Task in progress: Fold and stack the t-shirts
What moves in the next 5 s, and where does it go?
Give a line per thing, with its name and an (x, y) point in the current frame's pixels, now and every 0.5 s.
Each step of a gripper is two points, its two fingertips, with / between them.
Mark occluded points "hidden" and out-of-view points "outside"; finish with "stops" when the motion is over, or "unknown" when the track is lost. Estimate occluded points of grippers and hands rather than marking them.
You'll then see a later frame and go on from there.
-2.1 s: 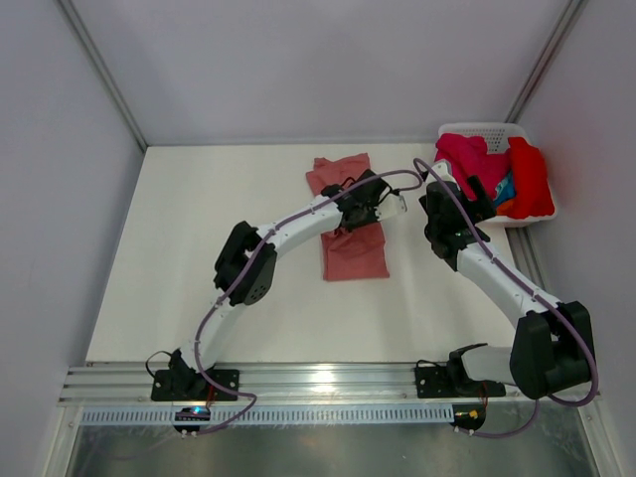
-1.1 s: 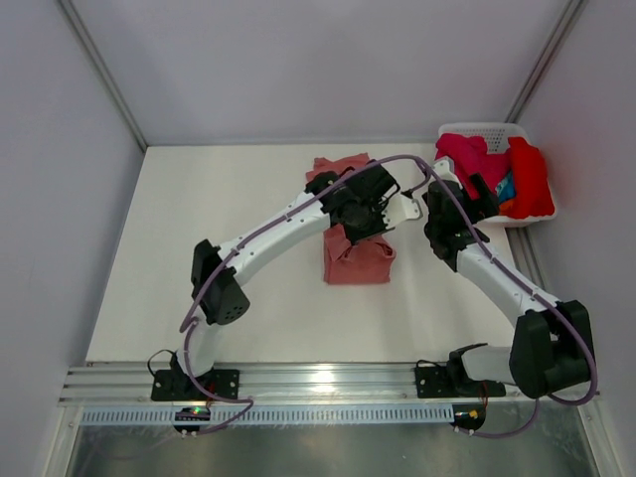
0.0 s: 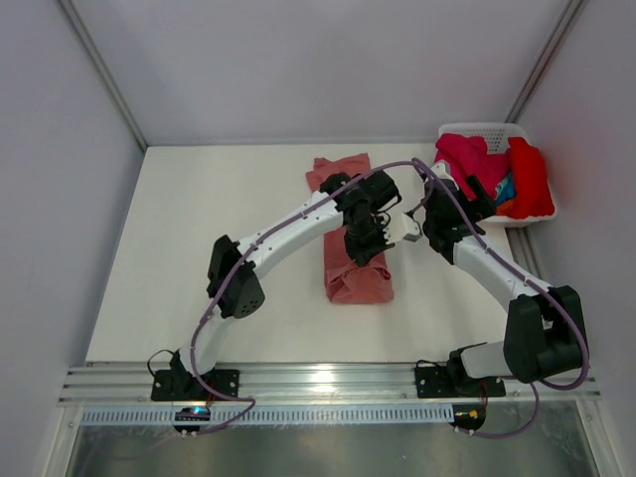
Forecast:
robot's left gripper: (363, 265)/(363, 266) (360, 238)/(360, 238) (356, 233)/(356, 233) (350, 221)/(354, 236) (343, 207)/(354, 234) (323, 159)/(345, 186) (328, 204)/(343, 222) (349, 239)/(354, 247) (354, 253)/(358, 261) (352, 256)/(357, 265) (342, 250)/(351, 256)
robot's right gripper: (462, 215)/(494, 202) (464, 218)/(495, 204) (466, 218)/(497, 204) (467, 218)/(498, 204) (467, 218)/(498, 204) (458, 221)/(490, 207) (398, 219)/(427, 200) (356, 242)/(369, 229) (355, 247)/(367, 238) stops

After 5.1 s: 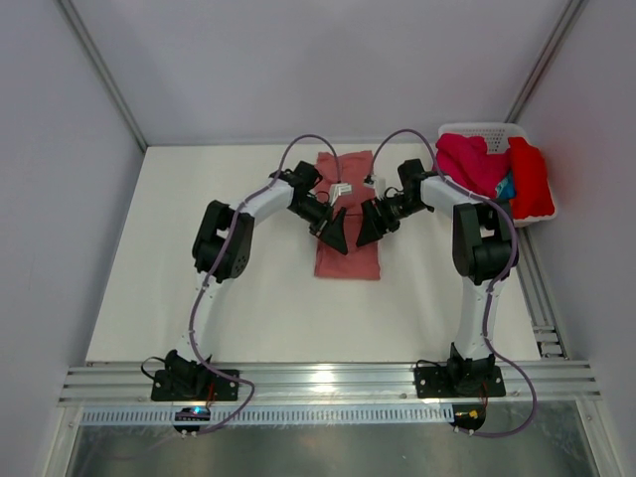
salmon pink t-shirt: (347, 216) (344, 214) (344, 214) (344, 214) (344, 214) (344, 214) (344, 214) (340, 238) (348, 256) (349, 251) (343, 236)
robot's left gripper: (338, 246)/(347, 252) (329, 243)/(336, 247) (311, 206)/(326, 230) (322, 246)/(333, 277) (328, 249)/(338, 281) (329, 254)/(337, 285) (340, 266)/(340, 269) (338, 290)/(338, 292) (352, 307)/(352, 308) (359, 254)/(359, 256) (330, 227)/(330, 228)
robot's right gripper: (357, 245)/(369, 238) (358, 244)/(370, 237) (384, 195)/(407, 174) (437, 216)/(474, 208) (434, 216)/(471, 209) stops

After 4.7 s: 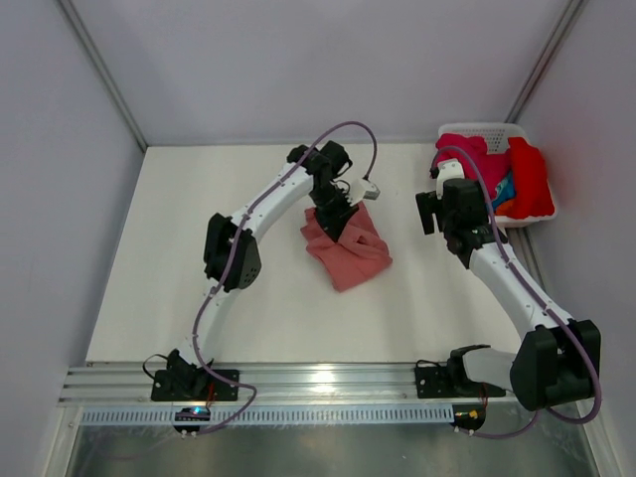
salmon pink t-shirt: (347, 244) (340, 228) (337, 209) (332, 189) (324, 173) (339, 202) (350, 239) (361, 260) (369, 277) (366, 273) (363, 260)
robot's left gripper: (338, 240)/(339, 241) (332, 222)/(332, 223) (334, 201)/(334, 203) (328, 176)/(329, 178) (321, 160)/(322, 161) (341, 238)/(342, 239) (367, 283)/(367, 284) (366, 308)/(366, 310) (384, 296)/(384, 298) (367, 268)/(367, 269) (354, 248)/(354, 249)
robot's right gripper: (434, 217)/(470, 209) (428, 223)/(463, 214) (418, 229)/(451, 218) (414, 233)/(446, 221) (412, 237)/(444, 224) (412, 231)/(444, 219) (433, 216)/(467, 205) (444, 212)/(478, 202) (445, 213)/(479, 203) (445, 214)/(479, 204) (438, 223)/(471, 211)

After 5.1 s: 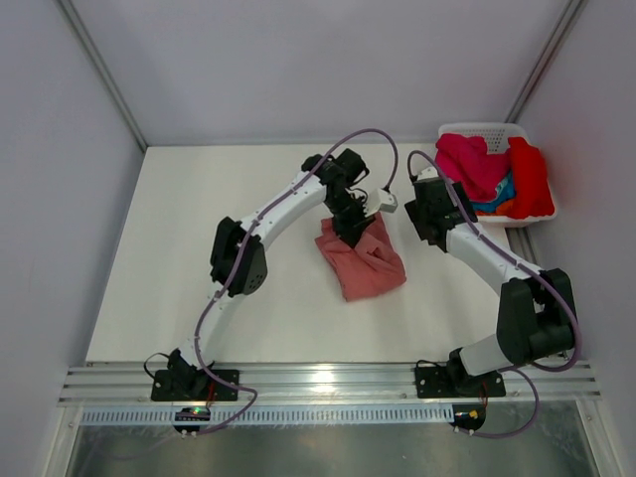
salmon pink t-shirt: (363, 257) (362, 245) (363, 239) (363, 238) (363, 238) (360, 233) stops
robot's left gripper: (356, 246)/(356, 247) (356, 231)/(357, 232) (341, 206)/(356, 230) (324, 191)/(345, 212) (310, 181)/(334, 200) (300, 160)/(326, 180) (307, 195)/(328, 214) (316, 209)/(333, 226) (321, 219)/(336, 235) (359, 250)/(369, 269) (401, 253)/(404, 270)
robot's right gripper: (435, 227)/(467, 214) (427, 232)/(459, 218) (422, 233)/(453, 219) (404, 232)/(435, 216) (382, 242)/(406, 223) (378, 235)/(401, 217) (371, 209)/(394, 192) (357, 213)/(379, 197) (360, 204)/(384, 187) (410, 170)/(445, 156) (441, 192)/(479, 184)

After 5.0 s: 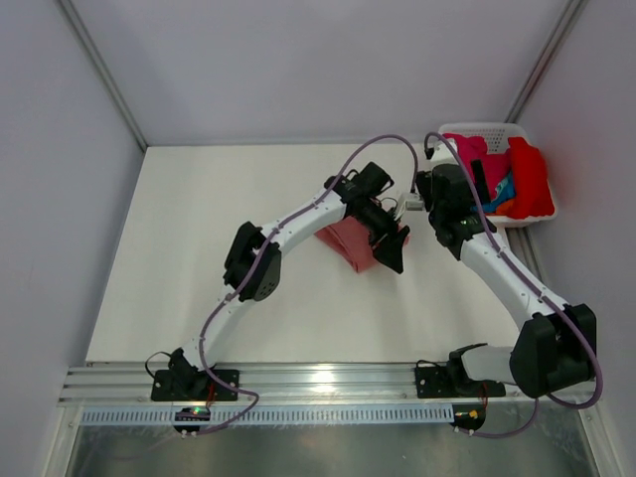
salmon pink t-shirt: (360, 230) (348, 223) (336, 217) (332, 217) (332, 220) stops
robot's left gripper: (398, 253)/(402, 271) (415, 257)/(412, 269) (360, 223)/(364, 217) (360, 226)/(366, 222) (358, 231)/(365, 227) (359, 232)/(364, 223) (353, 227)/(365, 227) (348, 246)/(357, 248) (352, 270)/(357, 265) (355, 253)/(360, 254) (361, 257)/(369, 251)
robot's right gripper: (440, 192)/(477, 184) (446, 194)/(483, 188) (443, 193)/(481, 185) (465, 190)/(505, 187) (461, 193)/(500, 188) (457, 197)/(496, 191) (455, 198)/(494, 192) stops

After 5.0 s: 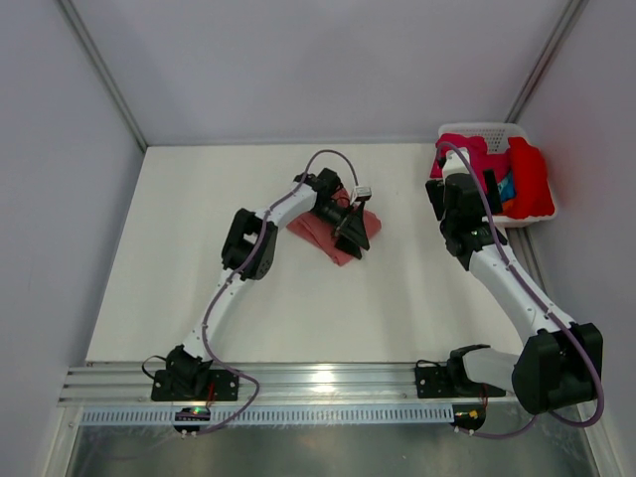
salmon pink t-shirt: (333, 223) (333, 222) (330, 220) (329, 219) (327, 217) (314, 213) (261, 207) (226, 208) (219, 207) (221, 212) (222, 217)
robot's left gripper: (362, 257)/(369, 249) (354, 246)/(367, 244) (346, 242)/(363, 268) (343, 222)/(359, 249) (337, 221)/(352, 246) (333, 238)/(335, 241) (280, 229)/(282, 232) (241, 232)/(243, 235) (244, 219)/(246, 221) (252, 232)/(254, 235) (229, 246)/(230, 249)
robot's right gripper: (453, 200)/(491, 193) (453, 200)/(491, 194) (470, 189)/(511, 188) (469, 190)/(510, 189) (467, 190)/(508, 188) (465, 192)/(505, 189) (462, 194)/(502, 190) stops

